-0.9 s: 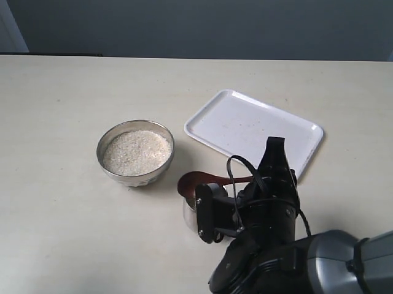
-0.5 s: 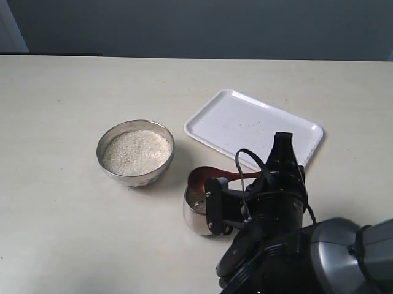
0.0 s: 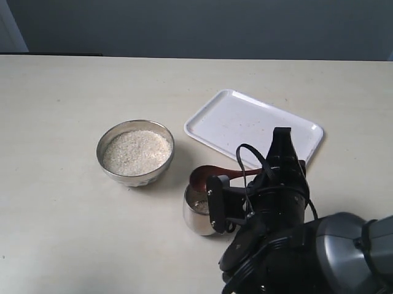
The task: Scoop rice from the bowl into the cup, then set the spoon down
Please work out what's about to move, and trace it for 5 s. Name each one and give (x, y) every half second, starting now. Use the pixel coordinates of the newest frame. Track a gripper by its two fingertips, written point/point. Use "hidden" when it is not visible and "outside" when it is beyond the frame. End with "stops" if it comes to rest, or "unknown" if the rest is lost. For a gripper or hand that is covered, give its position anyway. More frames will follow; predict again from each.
dark red wooden spoon: (237, 174) (248, 153) (279, 105) (288, 85) (275, 96) (260, 112) (251, 123) stops
robot's left gripper: (2, 132)/(2, 132) (2, 132)/(2, 132) (2, 132)/(2, 132) (2, 132)/(2, 132) (2, 132)/(2, 132) (2, 132)/(2, 132) (1, 132)/(2, 132) outside stops
robot's right gripper: (286, 172)/(286, 160) (292, 170)/(295, 158) (322, 153)/(333, 144) (307, 112)/(317, 106) (280, 147)/(288, 143) (273, 150)/(287, 143) (266, 92)/(266, 92) (299, 75)/(299, 75) (334, 130)/(334, 130) (366, 120)/(366, 120) outside

